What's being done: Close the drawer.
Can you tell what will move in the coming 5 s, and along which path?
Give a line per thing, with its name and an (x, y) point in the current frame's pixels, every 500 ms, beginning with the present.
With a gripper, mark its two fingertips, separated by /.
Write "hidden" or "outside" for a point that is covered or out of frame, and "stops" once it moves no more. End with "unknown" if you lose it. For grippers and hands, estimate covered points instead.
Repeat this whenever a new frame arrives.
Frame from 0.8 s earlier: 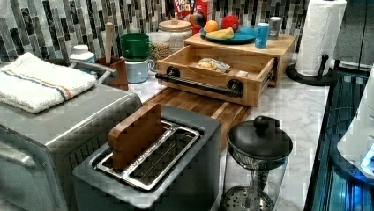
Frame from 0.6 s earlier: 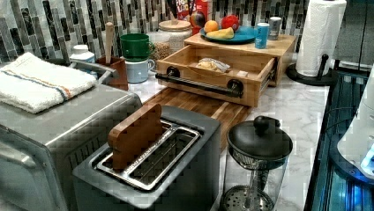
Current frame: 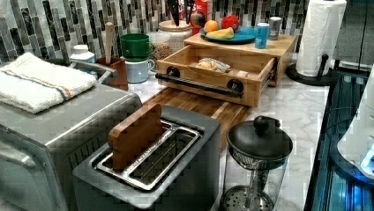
wooden drawer with black handle: (214, 75) (214, 75) (214, 75) (214, 75) (214, 75) (215, 74) (217, 73) (220, 70) (226, 66) (230, 62) (231, 61)
plastic-wrapped snack: (213, 65) (213, 65) (213, 65) (213, 65) (213, 65) (213, 65) (215, 64) (220, 60) hidden hidden hidden
black robot gripper: (177, 26)/(188, 24) (171, 38)/(192, 31) (166, 54)/(176, 46) (170, 77)/(172, 71) (186, 101)/(186, 97) (196, 106)/(196, 102) (195, 99)/(195, 95) (198, 93)/(198, 89) (206, 83)/(207, 80) (214, 76)/(215, 72) (214, 74)/(215, 71)

